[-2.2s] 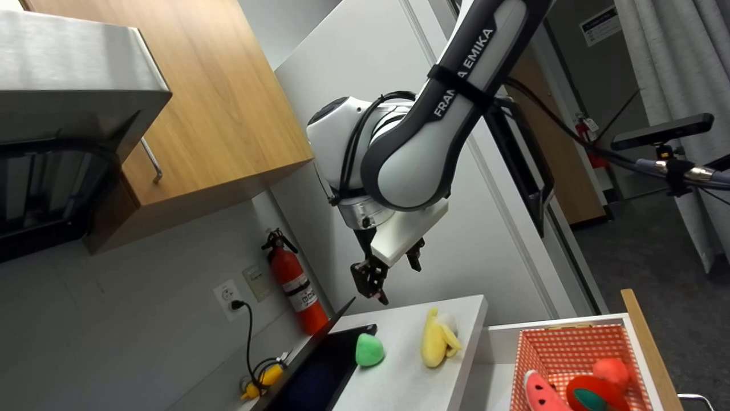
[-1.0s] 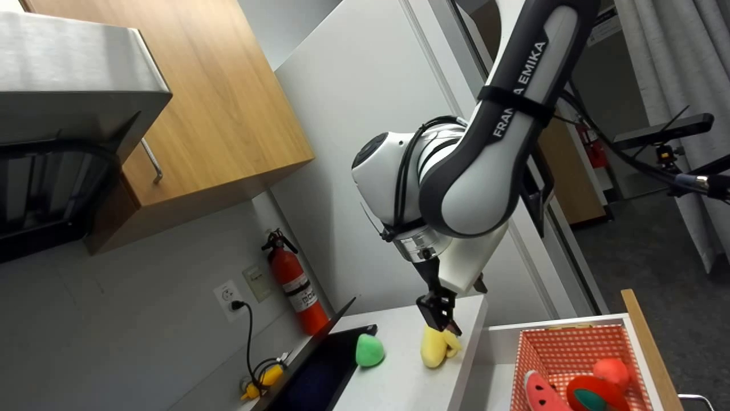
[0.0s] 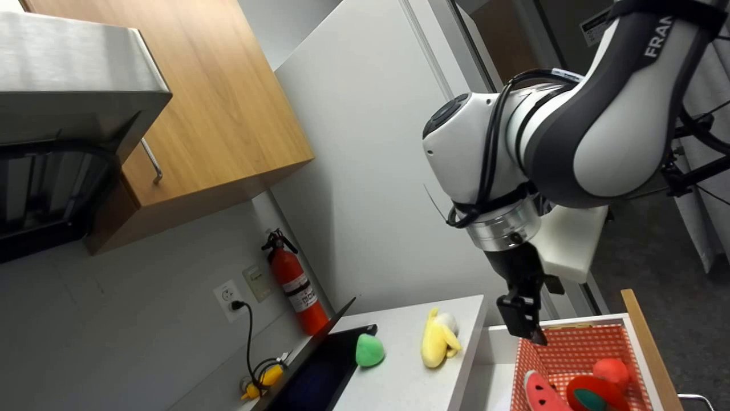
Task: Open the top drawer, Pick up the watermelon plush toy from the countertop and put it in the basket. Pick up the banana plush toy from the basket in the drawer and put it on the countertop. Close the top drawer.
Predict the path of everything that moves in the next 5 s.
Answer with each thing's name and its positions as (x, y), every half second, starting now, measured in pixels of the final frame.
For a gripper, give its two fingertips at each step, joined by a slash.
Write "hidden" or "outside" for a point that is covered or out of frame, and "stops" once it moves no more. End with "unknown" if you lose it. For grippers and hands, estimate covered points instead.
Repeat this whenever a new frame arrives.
white drawer with wooden front: (568, 366) (568, 366) (568, 366) (568, 366) (568, 366) (568, 366) (568, 366) (566, 367) (557, 368) (537, 368) (520, 369)
red checkered basket: (578, 372) (578, 372) (578, 372) (578, 372) (578, 372) (578, 372) (578, 372) (577, 372) (564, 372) (533, 373) (505, 373)
watermelon slice plush toy: (543, 394) (543, 394) (543, 394) (543, 394) (543, 394) (543, 394) (543, 394) (542, 394) (530, 394) (500, 395) (474, 396)
red plush fruit with green leaf: (595, 396) (595, 396) (595, 396) (595, 396) (595, 396) (595, 396) (595, 396) (594, 396) (582, 396) (548, 396) (518, 396)
small red plush fruit: (611, 373) (611, 373) (611, 373) (611, 373) (611, 373) (611, 373) (611, 373) (610, 373) (597, 373) (563, 374) (534, 374)
gripper: (555, 293)/(539, 339) (602, 299)/(594, 347) (648, 332)/(648, 358) (692, 348)/(692, 349) (690, 352)/(691, 353) (700, 369)/(700, 369) (711, 369)/(711, 370) (686, 374)/(686, 375) (669, 380)/(669, 381) (589, 373)/(589, 374) (542, 362)/(541, 362)

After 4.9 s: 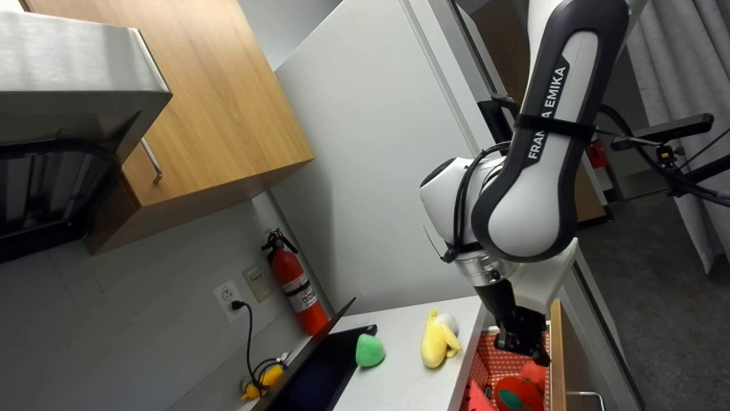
white drawer with wooden front: (520, 369) (520, 369) (520, 369) (520, 369) (520, 369) (517, 369) (509, 369) (501, 370) (494, 370) (488, 369) (486, 369)
red checkered basket: (505, 373) (505, 373) (505, 373) (505, 373) (505, 373) (501, 374) (486, 374) (472, 375) hidden hidden hidden
red plush fruit with green leaf: (518, 396) (518, 396) (518, 396) (518, 396) (518, 396) (513, 396) (497, 396) (481, 396) hidden hidden hidden
small red plush fruit: (534, 374) (534, 374) (534, 374) (534, 374) (534, 374) (529, 374) (513, 374) (497, 374) hidden hidden hidden
gripper: (544, 362)/(544, 362) (537, 364)/(537, 365) (553, 364)/(552, 364) (579, 367)/(579, 368) (596, 379)/(595, 379) (592, 385)/(592, 386) (570, 386)/(570, 386) (539, 379)/(539, 379) (505, 379)/(505, 380) (494, 379)/(494, 380) (507, 368)/(507, 369)

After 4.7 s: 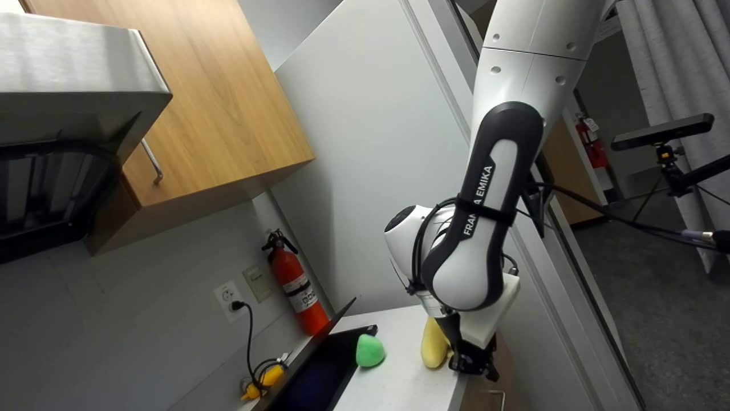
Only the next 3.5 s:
gripper: (494, 377)/(494, 377) (512, 360)/(512, 361) (520, 333)/(519, 333) (532, 317)/(531, 318) (545, 296)/(541, 312) (562, 266)/(555, 310) (579, 246)/(575, 295) (585, 242)/(581, 291)

